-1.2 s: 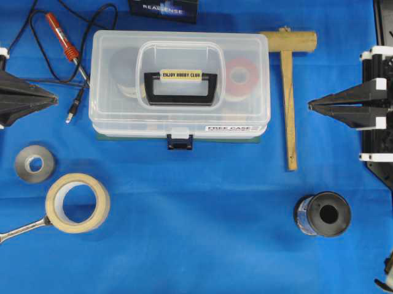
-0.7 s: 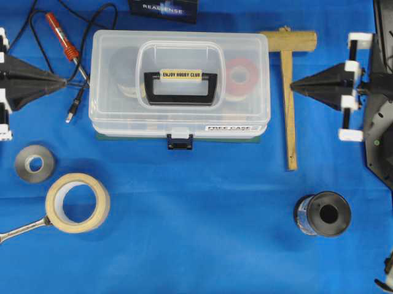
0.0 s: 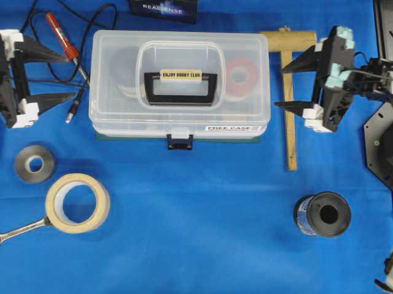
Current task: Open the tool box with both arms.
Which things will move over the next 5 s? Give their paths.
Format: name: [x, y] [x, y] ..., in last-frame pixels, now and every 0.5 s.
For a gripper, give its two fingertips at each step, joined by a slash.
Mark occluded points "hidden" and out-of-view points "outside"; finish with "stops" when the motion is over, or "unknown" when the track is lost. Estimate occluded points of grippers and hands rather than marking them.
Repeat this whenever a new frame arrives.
clear plastic tool box: [180, 85] [180, 85] [180, 84] [181, 81] [182, 78] [181, 72] [181, 69] [180, 66] [180, 64] stops
robot's left gripper: [65, 56]/[76, 99] [87, 55]/[98, 96] [88, 55]/[98, 96] [84, 46]/[94, 90] [80, 37]/[92, 82] [69, 2]/[88, 46] outside/[90, 13] outside outside outside outside
robot's right gripper: [276, 106]/[286, 67] [263, 104]/[273, 66] [263, 103]/[273, 64] [269, 93]/[280, 52] [271, 82]/[284, 41] [273, 50]/[291, 10] [268, 19]/outside outside outside outside outside

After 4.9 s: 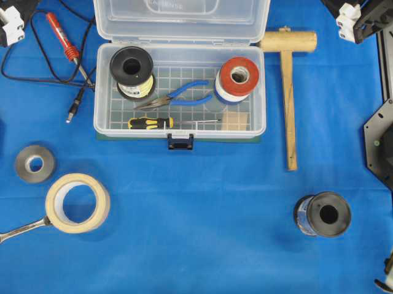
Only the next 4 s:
robot's left gripper: outside [55, 8]/[74, 51] [77, 80]/[77, 130] [52, 86]/[51, 134] [46, 90]/[45, 137] stops
robot's right gripper: outside [284, 54]/[302, 13] [277, 129]/[279, 82] [313, 132]/[315, 87] [317, 135]/[319, 91] stops

